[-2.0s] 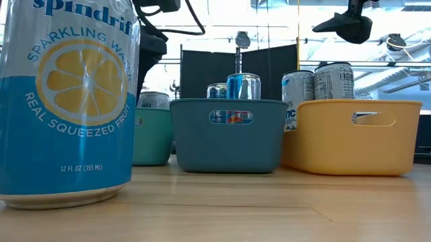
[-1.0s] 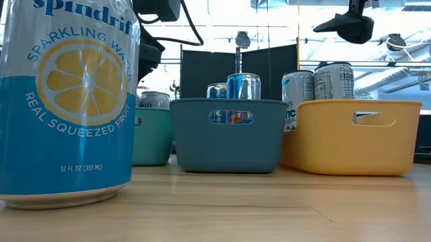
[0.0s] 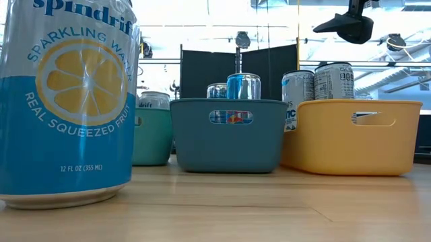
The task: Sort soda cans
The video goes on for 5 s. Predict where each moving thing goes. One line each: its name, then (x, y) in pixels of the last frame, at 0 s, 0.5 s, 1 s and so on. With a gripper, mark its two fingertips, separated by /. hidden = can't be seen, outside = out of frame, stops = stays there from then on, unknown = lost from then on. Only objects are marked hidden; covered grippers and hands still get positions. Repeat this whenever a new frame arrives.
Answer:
white Celsius can with light blue band: hidden hidden hidden hidden hidden hidden hidden hidden hidden (381, 20) (334, 59)
robot's left gripper: (90, 37)/(112, 20) outside outside (170, 11)/outside (167, 9)/outside (165, 12)/outside (166, 11)/outside (166, 11)/outside (166, 11)/outside (168, 10)/outside (169, 11)/outside
robot's right gripper: outside/(312, 28) outside/(309, 30) outside outside (420, 7)/outside outside outside outside outside outside (325, 25)/(333, 43)

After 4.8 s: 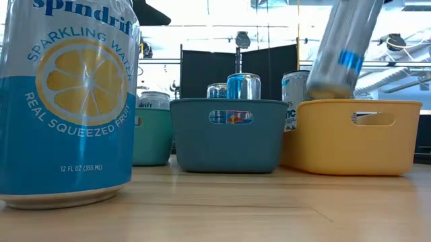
white Celsius can with light blue band: (348, 38) (314, 91) (311, 92) (305, 69) (306, 67) (307, 83) (306, 100) (306, 108) (309, 110) stops
robot's left gripper: (169, 10)/outside (169, 11)/outside (169, 12)/outside (171, 24)/outside stops
robot's right gripper: outside/(352, 22) (308, 56)/(319, 67) (292, 66)/(311, 76) (296, 47)/(310, 58) (298, 25)/(299, 40) (313, 49)/(292, 55) (309, 61)/(282, 65) (311, 76)/(284, 79) (312, 75)/(284, 78) (295, 46)/(271, 54) outside/(287, 1)

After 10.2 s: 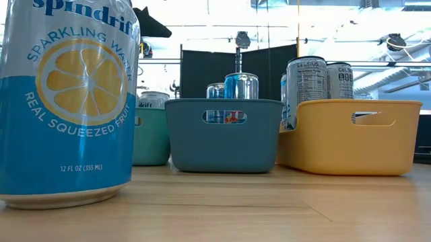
white Celsius can with dark blue band: hidden hidden hidden hidden hidden hidden hidden hidden (321, 0) (370, 47) (368, 85)
robot's right gripper: outside outside outside outside outside outside outside outside outside (373, 8)/(396, 22) (354, 40)/(377, 51)

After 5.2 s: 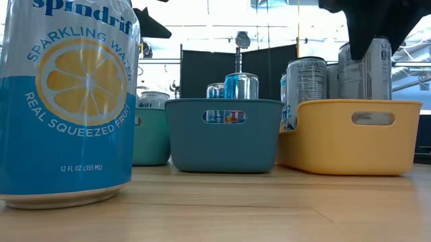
white Celsius can with dark blue band: (366, 102) (363, 107) (362, 108) stops
robot's right gripper: (357, 60)/(377, 66) (352, 65)/(374, 71) (352, 65)/(375, 71) (351, 64)/(376, 71) (341, 23)/(367, 44) outside/(405, 17) outside outside outside outside outside

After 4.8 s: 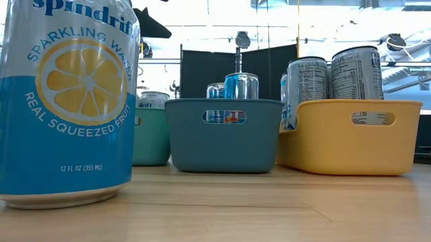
blue and silver Red Bull can: hidden hidden hidden hidden (254, 96) (253, 106) (250, 111) stops
robot's left gripper: (170, 26)/outside (170, 25)/outside (170, 25)/outside (170, 25)/outside (170, 25)/outside (170, 26)/outside (170, 26)/outside (169, 26)/outside (165, 25)/outside (162, 25)/outside (153, 48)/(153, 21)
robot's right gripper: outside outside outside (249, 4)/(270, 25) (245, 77)/(267, 84) (239, 76)/(261, 85) (240, 72)/(268, 84) outside/(279, 1) outside outside outside

